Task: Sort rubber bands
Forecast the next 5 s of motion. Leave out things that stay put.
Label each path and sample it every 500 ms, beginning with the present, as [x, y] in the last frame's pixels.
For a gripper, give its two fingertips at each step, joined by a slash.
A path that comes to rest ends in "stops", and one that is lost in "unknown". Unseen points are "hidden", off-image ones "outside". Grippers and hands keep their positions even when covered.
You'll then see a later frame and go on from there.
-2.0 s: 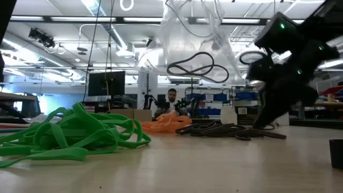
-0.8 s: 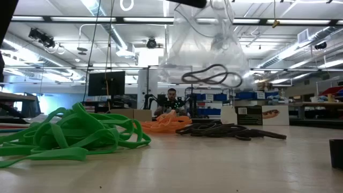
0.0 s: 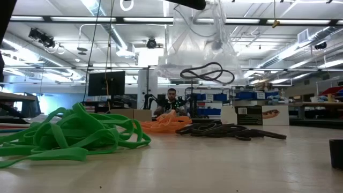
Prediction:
clear plastic zip bag: [202, 44] [209, 27] [216, 12] [218, 5] [214, 7] [208, 10] [203, 11] [192, 17] [180, 28] [156, 43] [153, 42]
black rubber band: [207, 73] [216, 50] [224, 24] [223, 7] [217, 8] [209, 11] [204, 16] [196, 34] [184, 50] [157, 68] [155, 64]
black rubber band: [219, 24] [221, 5] hidden hidden hidden [203, 1] [203, 2] [204, 14] [191, 47] [165, 70] [165, 67]
robot's left gripper: [200, 2]/[200, 2] outside outside outside outside outside outside outside outside outside outside
robot's right gripper: outside outside outside outside outside outside outside outside outside/[216, 4] [243, 81]/[235, 87] [267, 120]/[258, 119]

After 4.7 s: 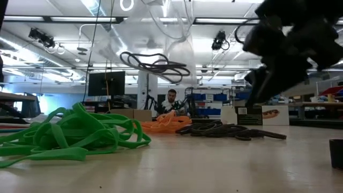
clear plastic zip bag: [152, 43] [154, 42] [155, 40] [157, 40] [156, 40] [155, 40] [157, 40] [157, 40] [157, 40] [157, 40] [171, 40]
black rubber band: [154, 66] [156, 63] [159, 60] [162, 60] [161, 60] [160, 60] [161, 60] [161, 60] [161, 60] [161, 60] [173, 63]
black rubber band: [163, 69] [166, 67] [170, 64] [173, 63] [173, 63] [171, 63] [173, 63] [173, 63] [173, 63] [173, 63] [185, 65]
black rubber band: [258, 133] [259, 133] [257, 125] [250, 104] [259, 114] [253, 129] [253, 129] [248, 113] [244, 97] [240, 80] [221, 48]
robot's left gripper: outside outside outside outside outside outside outside outside outside outside [171, 0]/[171, 0]
robot's right gripper: [256, 102]/[247, 105] [267, 132]/[259, 130] [255, 135]/[254, 135] [236, 63]/[236, 63] [256, 97]/[254, 97] [267, 122]/[265, 121] [248, 117]/[246, 117] [241, 126]/[241, 126] [231, 78]/[231, 78] [230, 71]/[230, 71] outside

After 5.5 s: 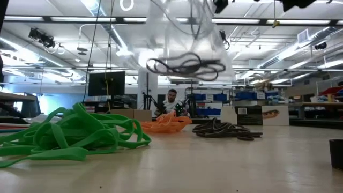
clear plastic zip bag: [185, 40] [194, 36] [202, 32] [203, 37] [196, 46] [200, 39] [200, 34] [197, 37] [194, 40] [191, 41] [190, 36]
black rubber band: [184, 66] [195, 60] [206, 54] [208, 58] [201, 70] [205, 64] [202, 56] [198, 60] [194, 63] [190, 64] [191, 56]
black rubber band: [197, 67] [208, 60] [219, 54] [218, 60] [210, 72] [214, 65] [213, 57] [209, 60] [204, 63] [201, 65] [203, 57]
black rubber band: [203, 16] [212, 13] [221, 9] [220, 13] [215, 20] [217, 24] [211, 16] [209, 22] [207, 28] [206, 32] [208, 28]
robot's left gripper: outside outside outside outside [198, 3]/[198, 3] outside outside [193, 5]/[193, 5] [194, 8]/[194, 8] [193, 3]/[193, 3] outside
robot's right gripper: outside outside outside outside outside [208, 5]/[208, 5] outside outside outside/[237, 10] [235, 52]/[234, 57] [228, 48]/[226, 53]

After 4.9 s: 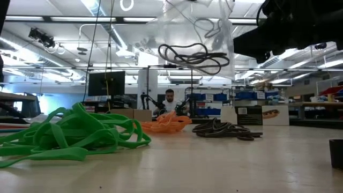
clear plastic zip bag: [189, 38] [194, 31] [188, 35] [188, 36] [188, 36] [190, 34] [192, 33] [193, 33] [206, 36] [211, 32] [203, 38]
black rubber band: [191, 58] [193, 47] [187, 54] [189, 53] [191, 52] [192, 49] [193, 46] [193, 50] [207, 59] [215, 56] [204, 64]
black rubber band: [203, 59] [204, 49] [198, 56] [200, 56] [202, 55] [203, 51] [204, 48] [205, 52] [219, 60] [226, 56] [214, 63]
black rubber band: [207, 28] [210, 26] [204, 35] [202, 38] [202, 39] [204, 37] [206, 35] [207, 36] [215, 47] [221, 49] [212, 55]
robot's left gripper: outside outside outside outside outside outside outside outside [203, 0]/[203, 0] outside [205, 0]/[204, 0]
robot's right gripper: [231, 42]/[229, 48] [206, 47]/[204, 51] [210, 40]/[210, 40] outside [235, 22]/[233, 25] [231, 39]/[228, 46] [217, 63]/[215, 66] [218, 50]/[218, 50] outside outside outside

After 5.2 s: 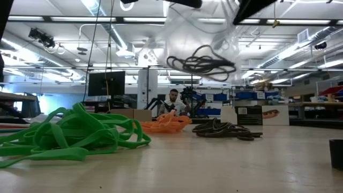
clear plastic zip bag: [199, 41] [168, 53] [166, 51] [166, 50] [176, 45] [187, 44] [199, 43] [206, 40] [209, 29] [211, 18] [204, 20]
black rubber band: [199, 66] [165, 78] [162, 76] [162, 74] [174, 67] [188, 68] [202, 69] [211, 68] [213, 52] [215, 32] [211, 38]
black rubber band: [209, 66] [176, 77] [173, 74] [173, 73] [185, 67] [198, 68] [211, 69] [219, 67] [220, 53] [221, 37] [217, 41]
black rubber band: [209, 58] [179, 68] [177, 66] [177, 66] [188, 61] [197, 61] [207, 61] [214, 59] [215, 45] [217, 28] [213, 32]
black rubber band: [224, 127] [224, 127] [224, 127] [234, 119] [229, 40] [226, 28] [222, 15] [220, 6] [221, 4] [221, 9] [221, 20]
black rubber band: [227, 129] [227, 129] [227, 129] [230, 129] [245, 130] [250, 131] [254, 132] stops
robot's left gripper: [197, 4]/[197, 4] [175, 9]/[175, 9] [173, 4]/[172, 4] [173, 4]/[173, 4] outside [188, 10]/[188, 10] [206, 7]/[206, 7] [210, 6]/[210, 6] outside outside outside
robot's right gripper: [241, 19]/[231, 26] [240, 87]/[232, 89] [241, 137]/[234, 135] [245, 111]/[245, 111] [225, 10]/[225, 10] outside outside outside outside outside outside

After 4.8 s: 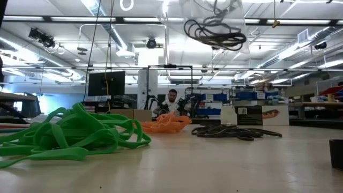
clear plastic zip bag: [209, 18] [198, 24] [195, 29] [194, 29] [192, 34] [189, 43] [190, 44] [192, 42] [194, 41] [194, 41] [192, 43]
black rubber band: [214, 34] [206, 43] [203, 51] [202, 50] [199, 55] [193, 65] [194, 65] [197, 63] [199, 61] [199, 62] [197, 63]
black rubber band: [221, 39] [213, 47] [210, 55] [211, 54] [208, 59] [203, 69] [203, 69] [206, 67] stops
black rubber band: [217, 29] [208, 39] [203, 45] [203, 46] [200, 51] [194, 59] [195, 59] [197, 57] stops
black rubber band: [222, 12] [219, 32] [220, 41] [221, 42] [218, 48] [215, 57] [216, 57] [218, 55] [220, 53] [220, 53] [218, 55]
black rubber band: [256, 132] [256, 132] [256, 132] [253, 131] [249, 106] [247, 65] [258, 79] [273, 108] [284, 131] [275, 121] [242, 78]
robot's left gripper: outside outside outside outside outside [195, 3]/[195, 3] [195, 5]/[195, 5] [195, 5]/[195, 5] [197, 1]/[197, 1] stops
robot's right gripper: outside outside [259, 82]/[252, 86] [250, 135]/[245, 133] [248, 113]/[248, 113] [241, 37]/[241, 37] [284, 88]/[280, 89] [281, 110]/[276, 110] [267, 136]/[262, 135] [253, 114]/[253, 114] [224, 23]/[224, 23]

